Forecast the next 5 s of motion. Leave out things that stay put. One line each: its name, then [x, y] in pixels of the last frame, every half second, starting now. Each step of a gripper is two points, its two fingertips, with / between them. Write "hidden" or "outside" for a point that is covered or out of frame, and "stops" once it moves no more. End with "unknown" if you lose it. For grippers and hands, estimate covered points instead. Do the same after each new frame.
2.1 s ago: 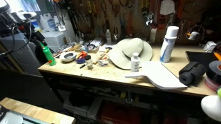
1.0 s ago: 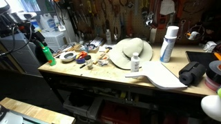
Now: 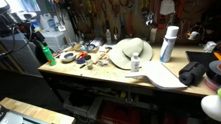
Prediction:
gripper: [47, 46]/[40, 46] [47, 46]/[40, 46] [47, 46]/[40, 46] [47, 46]/[40, 46] [54, 46]/[50, 46] [60, 52]/[57, 51] [62, 52]/[60, 49] [67, 56]/[66, 52] [67, 58]/[66, 55] [68, 58]/[67, 56] [69, 59]/[69, 58]

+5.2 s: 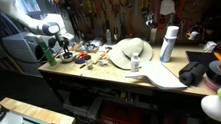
gray tape roll: [68, 56] [68, 55] [68, 56] [68, 56] [68, 56] [68, 56] [68, 56] [68, 56] [68, 55] [76, 44] [82, 38]
gripper: [69, 58]/[69, 58] [74, 45]/[73, 45] [73, 45]/[72, 44] [66, 57]/[65, 53] [70, 59]/[68, 55] [69, 56]/[66, 53] [69, 56]/[66, 53] [71, 59]/[69, 57] [71, 57]/[71, 57] [73, 42]/[72, 42] [84, 42]/[84, 41]

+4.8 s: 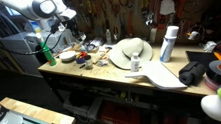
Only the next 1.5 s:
gray tape roll: [81, 37] [85, 39] [100, 46] [102, 57]
gripper: [81, 41]/[81, 40] [85, 42]/[85, 41] [99, 48]/[99, 48] [100, 53]/[101, 52]

